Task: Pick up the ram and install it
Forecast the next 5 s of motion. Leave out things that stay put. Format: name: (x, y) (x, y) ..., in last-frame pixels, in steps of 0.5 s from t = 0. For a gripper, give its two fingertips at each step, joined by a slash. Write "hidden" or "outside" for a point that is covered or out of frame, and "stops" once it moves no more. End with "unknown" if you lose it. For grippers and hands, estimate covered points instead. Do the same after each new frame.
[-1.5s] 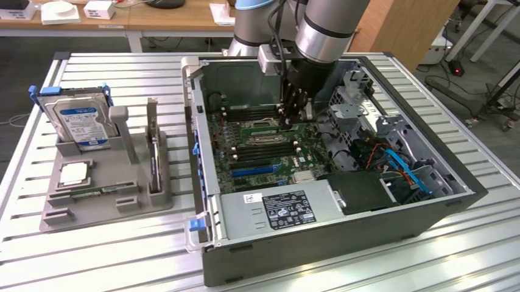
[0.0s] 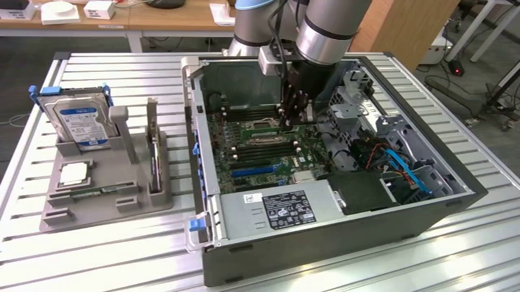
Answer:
green RAM stick: (269, 131) (268, 134) (267, 136) (266, 138) (265, 140) (265, 140) (265, 140) (265, 142) stops
gripper: (284, 129)/(284, 129) (284, 130)/(284, 131) (283, 135)/(283, 135) (282, 136)/(282, 136) (282, 137)/(282, 137) (282, 138)/(282, 138) stops

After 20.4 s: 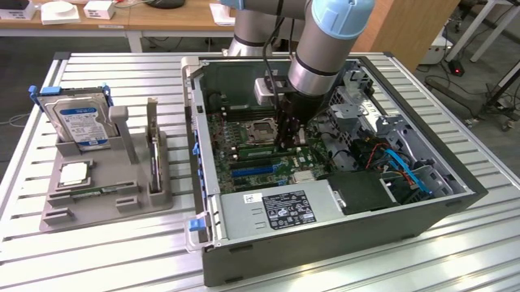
gripper: (279, 145)/(280, 150) (279, 143)/(281, 148) (280, 141)/(282, 146) (280, 139)/(282, 144) (281, 137)/(283, 142) stops

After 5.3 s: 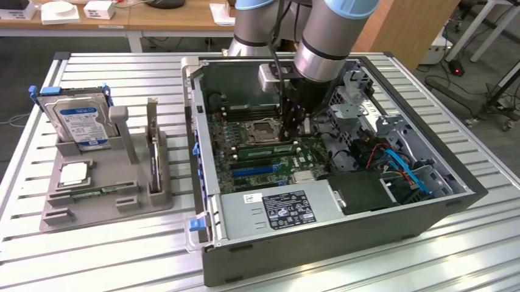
gripper: (284, 139)/(284, 139) (288, 139)/(288, 139) (293, 138)/(293, 138) (296, 138)/(296, 138) stops

